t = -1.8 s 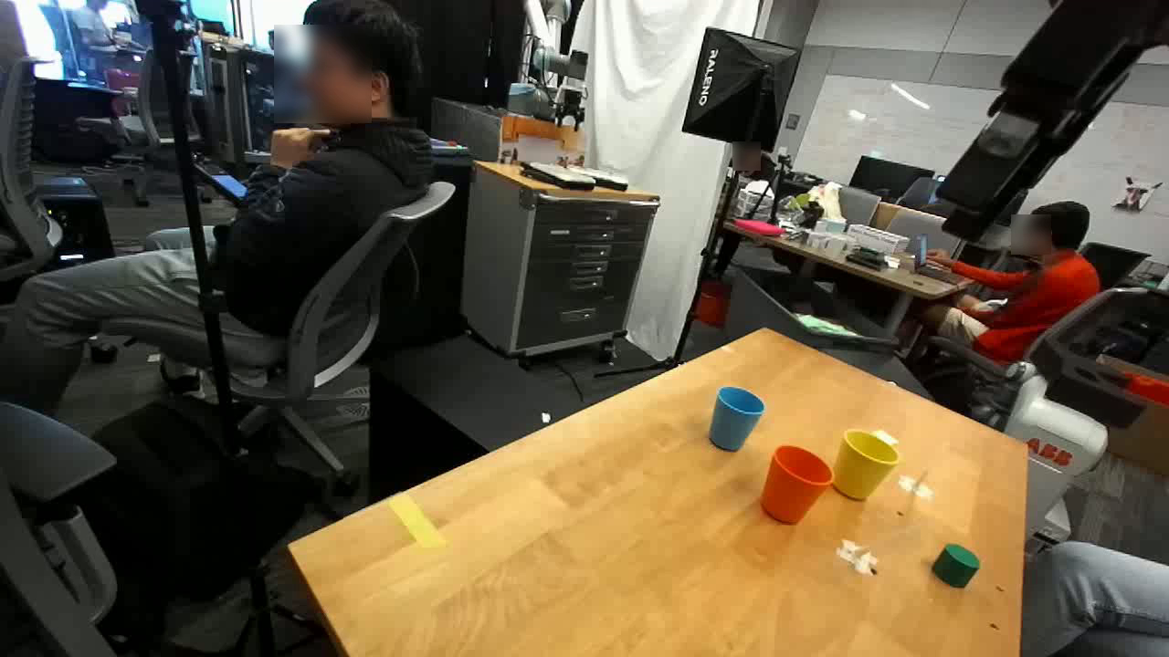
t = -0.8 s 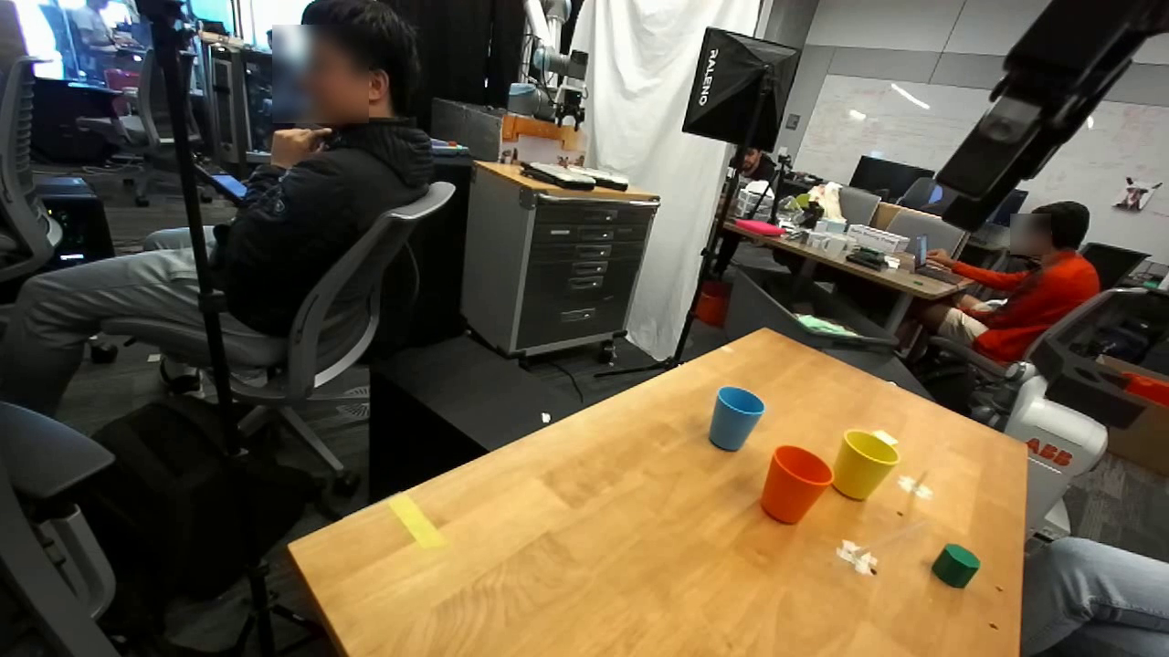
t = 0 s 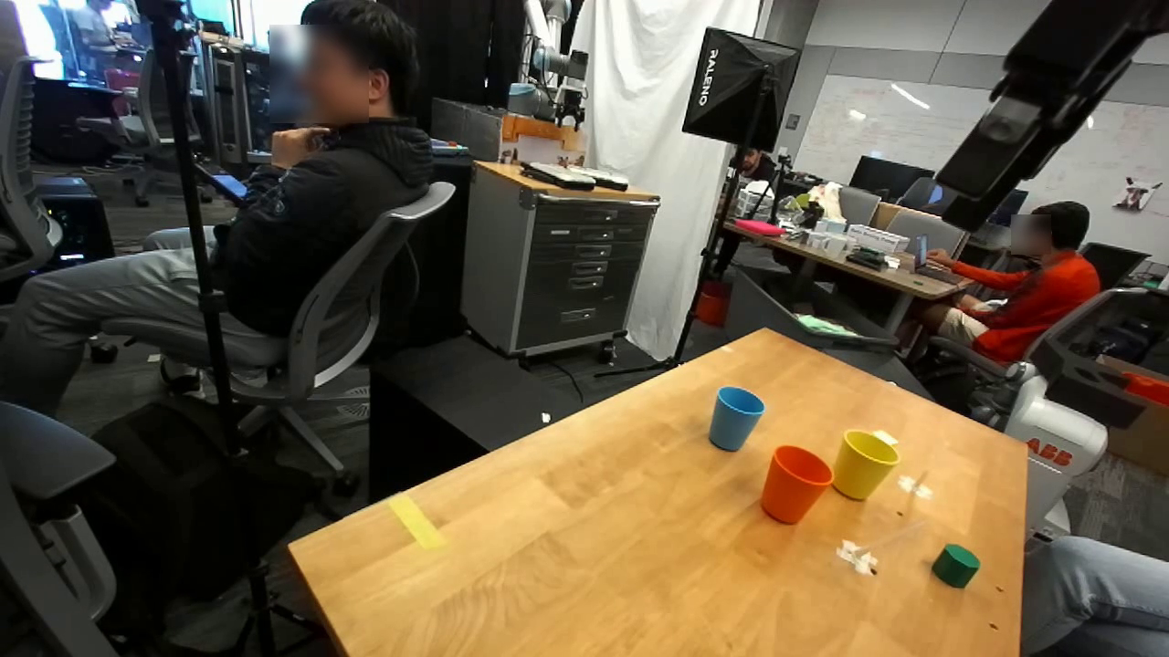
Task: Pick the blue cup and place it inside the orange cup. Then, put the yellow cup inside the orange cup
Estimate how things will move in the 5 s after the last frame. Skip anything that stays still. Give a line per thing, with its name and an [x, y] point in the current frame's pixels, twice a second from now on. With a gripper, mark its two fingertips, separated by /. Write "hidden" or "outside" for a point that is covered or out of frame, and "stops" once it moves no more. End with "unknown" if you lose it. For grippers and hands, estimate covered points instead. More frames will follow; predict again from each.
gripper: [956, 221]/[955, 189] [943, 219]/[936, 189] [929, 201]/[900, 172] [916, 222]/[874, 199] [868, 254]/[823, 236] [829, 283]/[784, 271] [815, 297]/[770, 286] [797, 306]/[754, 297] [781, 308]/[740, 300] [768, 322]/[727, 315] [755, 344]/[714, 338]

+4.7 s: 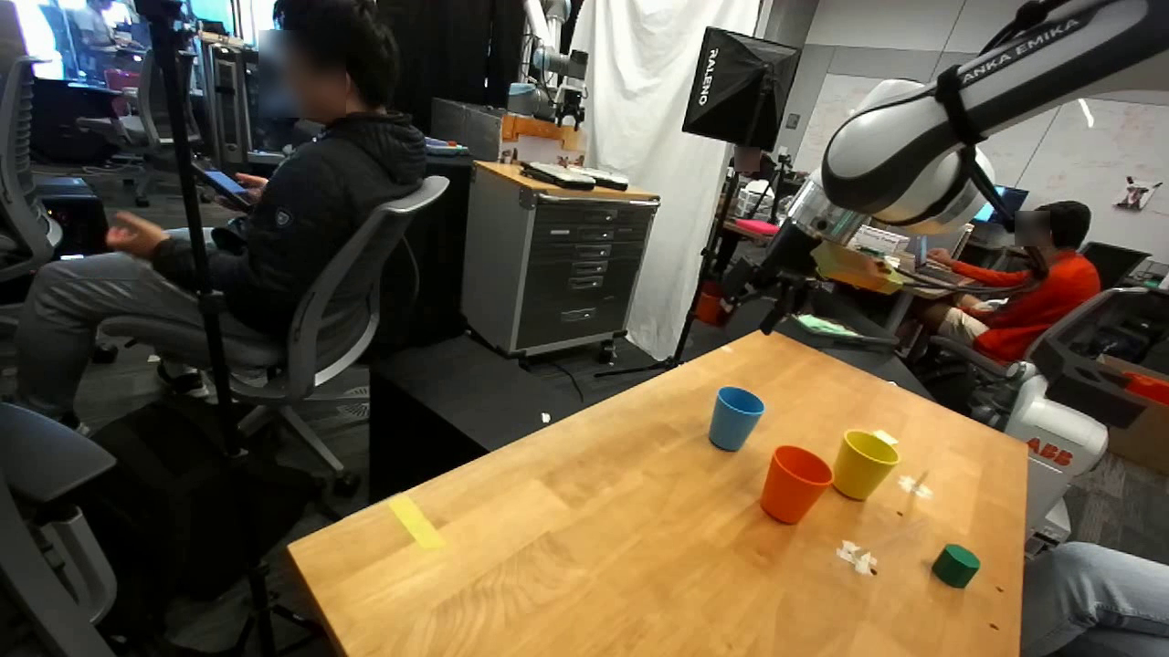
gripper: [763, 331]/[722, 324] [753, 349]/[712, 343] [747, 368]/[707, 364] [743, 379]/[703, 376] [742, 385]/[702, 382] [740, 392]/[701, 390] [738, 398]/[699, 396] [730, 404]/[702, 403] [717, 408]/[712, 407] [717, 401]/[714, 401] [714, 389]/[712, 389]

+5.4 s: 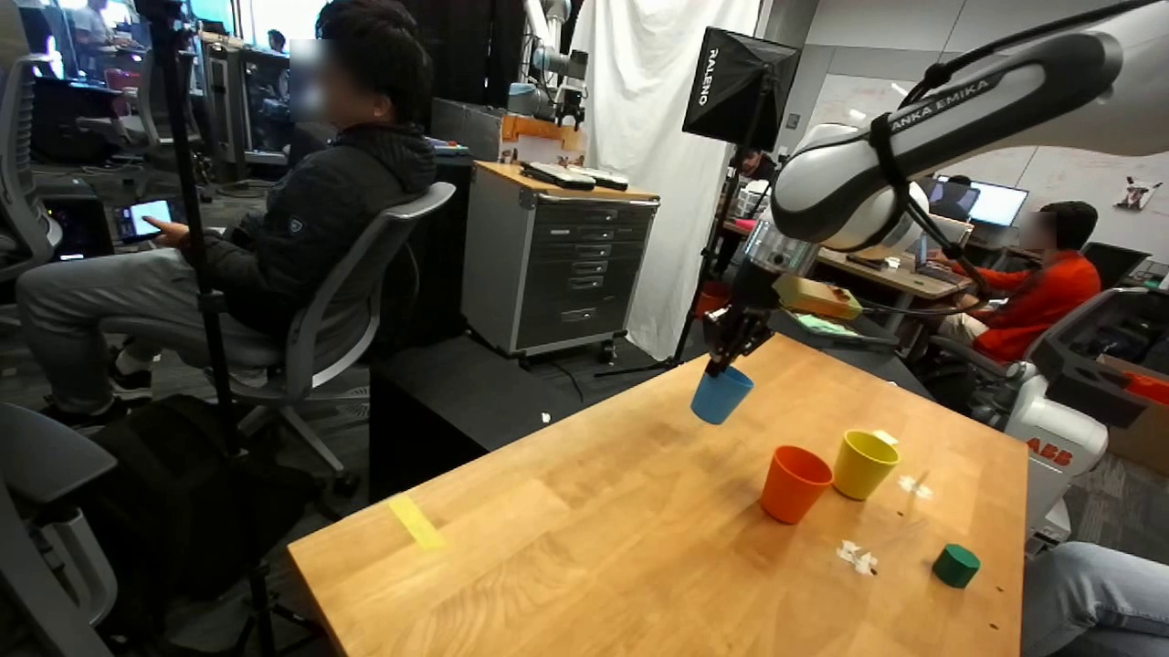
blue cup: [720, 394] [752, 388] [800, 403] [845, 410] [862, 415] [858, 418] [847, 423] [831, 434] [821, 443] [813, 457] [806, 471]
gripper: [715, 375]/[713, 375] [745, 366]/[742, 366] [791, 380]/[788, 380] [836, 391]/[833, 391] [856, 395]/[853, 395] [850, 399]/[847, 399] [838, 405]/[836, 405] [821, 416]/[819, 417] [814, 424]/[811, 425] [805, 437]/[802, 437] [799, 454]/[795, 455]

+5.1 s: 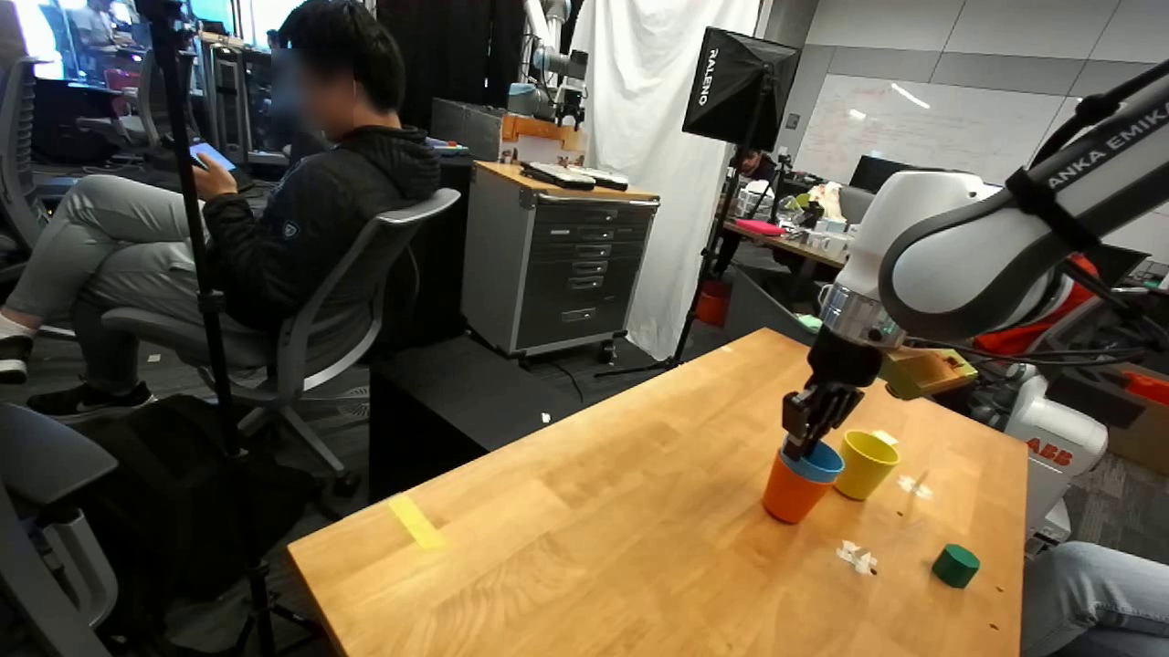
gripper: [801, 453]/[791, 457] [809, 436]/[776, 446] [808, 387]/[767, 393] [837, 353]/[794, 349] [863, 369]/[818, 358] [894, 388]/[849, 373] [899, 395]/[854, 379] [877, 398]/[833, 383] [871, 417]/[826, 403] [864, 429]/[819, 416] [860, 440]/[815, 426]

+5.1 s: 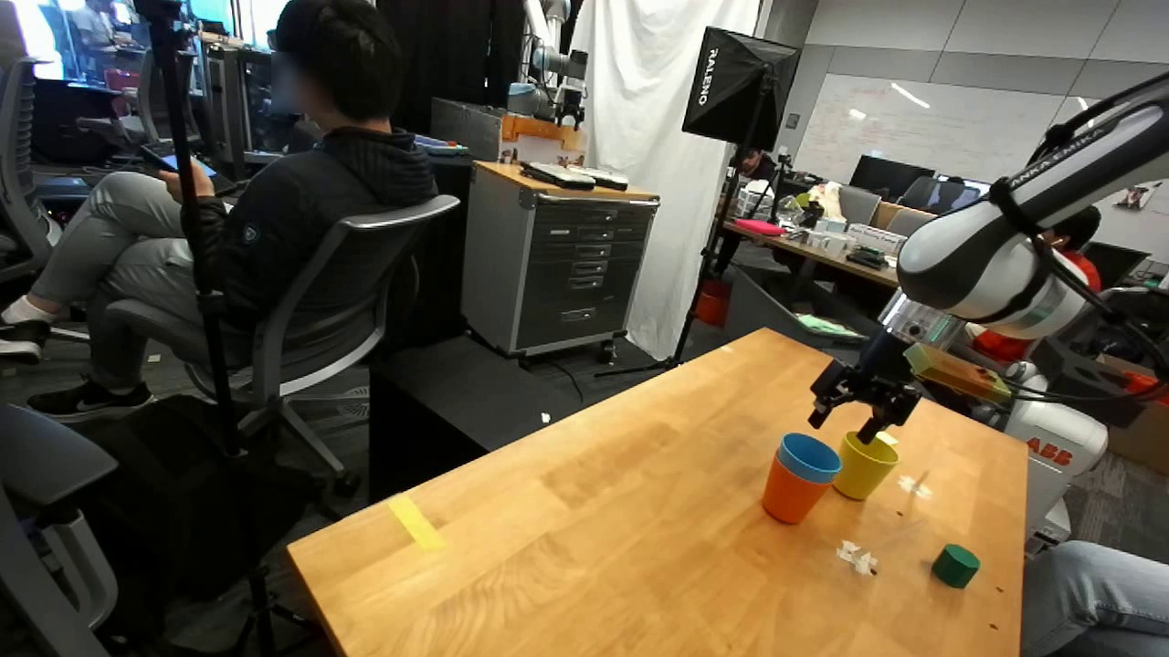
yellow cup: [864, 464] [864, 464] [861, 463] [853, 462] [849, 460] [846, 458] [838, 458] [830, 455] [834, 445] [848, 410] [865, 374]
gripper: [860, 441]/[815, 428] [857, 448]/[811, 434] [844, 452]/[816, 444] [830, 449]/[827, 448] [830, 445]/[827, 444] [829, 443]/[826, 442] [824, 439]/[821, 439] [821, 432]/[819, 432] [826, 423]/[823, 423] [846, 385]/[844, 385] [867, 343]/[865, 342]

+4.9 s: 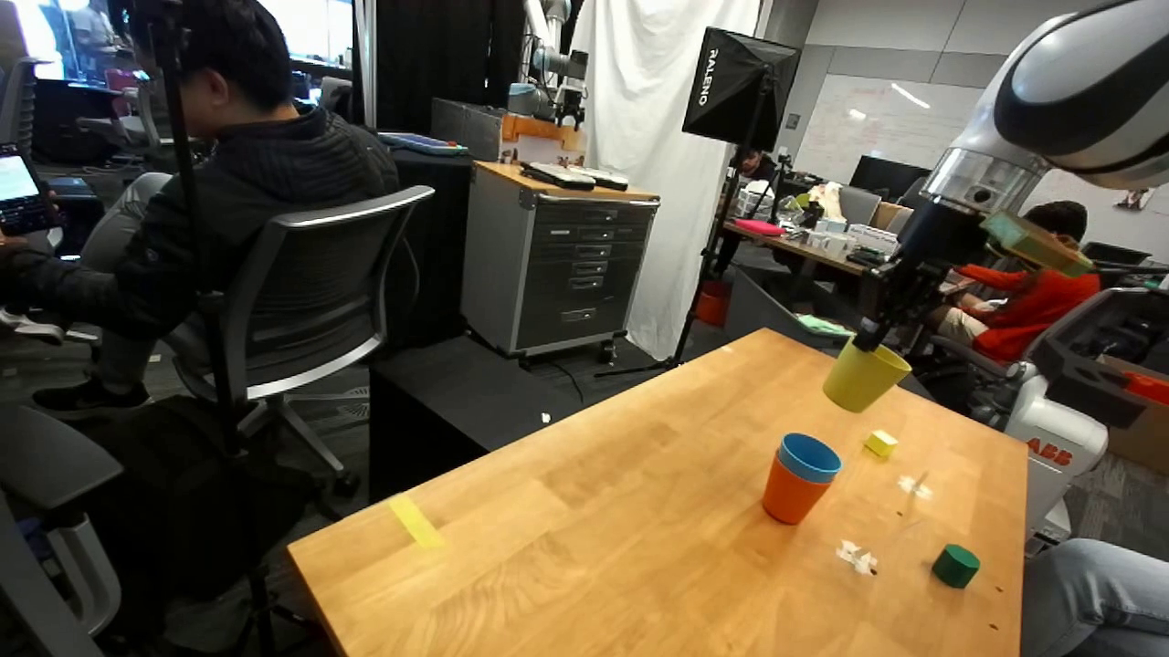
yellow cup: [864, 374] [869, 374] [860, 389] [845, 418] [832, 433] [827, 436] [823, 444] [816, 462] stops
gripper: [863, 349]/[861, 348] [868, 346]/[866, 345] [859, 359]/[857, 359] [840, 391]/[838, 391] [827, 406]/[825, 406] [819, 405]/[817, 406] [817, 420]/[816, 420] [812, 436]/[810, 437] [809, 439]/[807, 439] [799, 445]/[798, 445] [804, 457]/[802, 457]

